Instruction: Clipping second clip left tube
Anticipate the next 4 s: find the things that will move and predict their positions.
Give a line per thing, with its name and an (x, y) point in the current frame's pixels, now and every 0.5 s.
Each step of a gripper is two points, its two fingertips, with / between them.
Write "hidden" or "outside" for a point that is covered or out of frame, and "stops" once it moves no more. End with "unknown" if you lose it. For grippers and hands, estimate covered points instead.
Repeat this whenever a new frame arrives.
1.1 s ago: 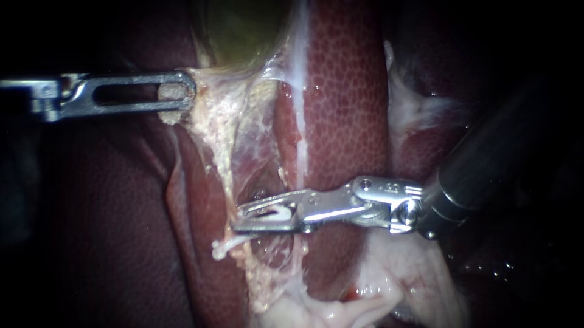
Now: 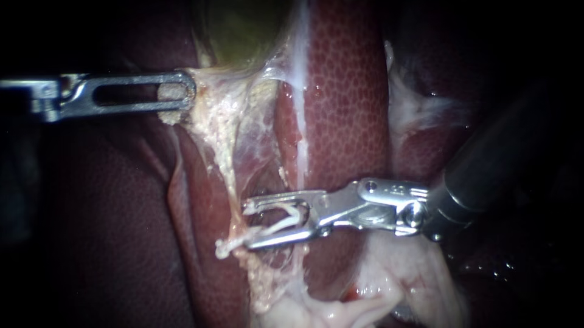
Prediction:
white surgical clip: (272, 220) (274, 220) (262, 227) (245, 240) (237, 245) (230, 249) (223, 251) (221, 247) (222, 245)
right gripper: (244, 202)/(247, 246) (247, 198)/(252, 249) (235, 204)/(238, 255) (218, 220)/(221, 268) (208, 225)/(212, 271) (198, 231)/(203, 274) (191, 239)/(193, 270) (190, 243)/(191, 257) (191, 241)/(191, 253)

